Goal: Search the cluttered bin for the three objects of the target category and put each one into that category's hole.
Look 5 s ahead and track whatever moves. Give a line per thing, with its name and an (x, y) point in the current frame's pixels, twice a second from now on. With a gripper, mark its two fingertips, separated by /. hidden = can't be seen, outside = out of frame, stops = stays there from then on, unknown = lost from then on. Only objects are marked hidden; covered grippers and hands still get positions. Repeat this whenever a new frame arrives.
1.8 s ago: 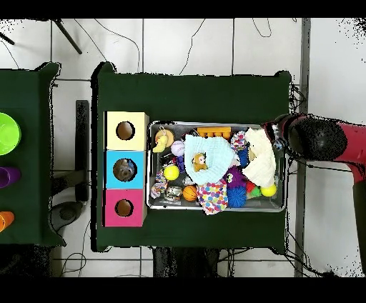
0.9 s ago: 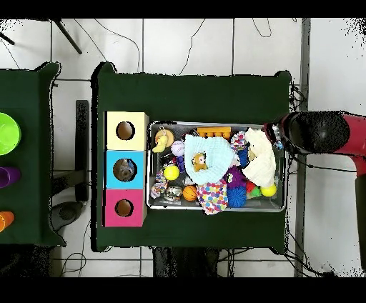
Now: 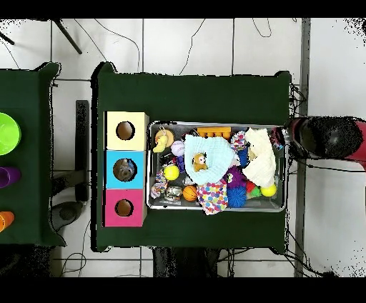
gripper: (279, 132)/(291, 128) (279, 137)/(291, 133) (275, 140)/(287, 136) (269, 142)/(281, 138) (268, 144)/(279, 139) (268, 146)/(280, 142) (267, 151)/(277, 148) (264, 153)/(274, 150) (262, 155)/(272, 153) (260, 159)/(270, 156) (265, 158)/(266, 158)

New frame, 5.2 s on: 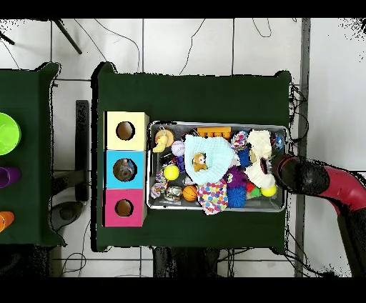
cream cloth: (260, 159) (260, 159) (260, 159) (257, 159) (255, 159) (254, 159) (252, 159) (251, 160) (250, 160) (247, 160) (244, 159)
gripper: (265, 158)/(265, 158) (266, 158)/(266, 158) (266, 160)/(266, 160) (261, 160)/(261, 160) (258, 161)/(258, 161) (254, 162)/(254, 162) (251, 162)/(251, 162) (248, 164)/(248, 164) (244, 165)/(244, 165) (238, 165)/(238, 165) (232, 164)/(232, 164)

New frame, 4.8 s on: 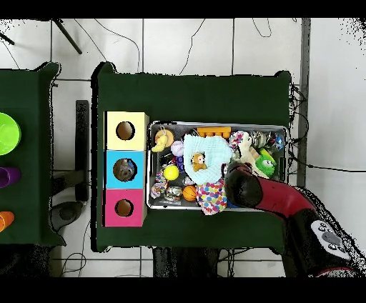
cream cloth: (244, 159) (243, 159) (241, 160) (238, 160) (236, 160) (234, 161) (230, 161) (226, 162) (224, 163) stops
light blue cloth: (206, 158) (206, 158) (205, 158) (205, 157) (204, 157) (203, 156) (201, 155) (198, 155) (196, 155) stops
small brown plush animal: (198, 162) (198, 162) (198, 162) (198, 162) (197, 162) (196, 161) (194, 160) (189, 160) (187, 160) (186, 160) hidden
gripper: (234, 163)/(234, 163) (230, 165)/(230, 165) (227, 163)/(227, 163) (223, 163)/(223, 163) (220, 160)/(220, 160) (215, 158)/(215, 158) (212, 156)/(212, 156) (205, 156)/(205, 156) (202, 155)/(202, 155) stops

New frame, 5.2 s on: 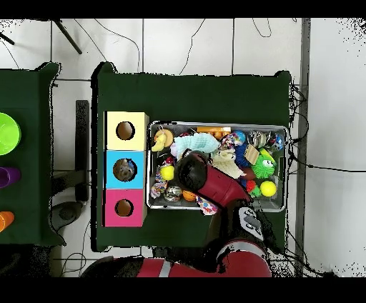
gripper: (201, 155)/(201, 155) (200, 154)/(200, 154) (199, 153)/(199, 153) (196, 153)/(196, 153) (197, 153)/(197, 153) (198, 153)/(198, 153) (198, 153)/(198, 153) (194, 151)/(204, 156) (195, 151)/(205, 156) (197, 151)/(207, 156) (200, 153)/(210, 158)

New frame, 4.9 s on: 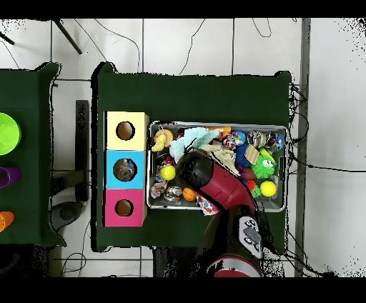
gripper: (199, 153)/(209, 158) (213, 153)/(223, 159) (231, 158)/(241, 164) (238, 161)/(248, 167) (235, 159)/(245, 164) (235, 157)/(245, 162) (241, 152)/(251, 157) (240, 149)/(251, 154) (242, 147)/(253, 152) (248, 143)/(258, 148) (250, 141)/(260, 145)

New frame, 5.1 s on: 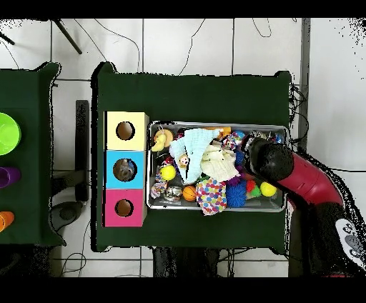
gripper: (250, 142)/(261, 146) (254, 144)/(265, 148) (253, 144)/(263, 148) (249, 142)/(260, 146) (249, 141)/(260, 145) (251, 138)/(262, 142) (254, 136)/(264, 140) (255, 133)/(265, 137) stops

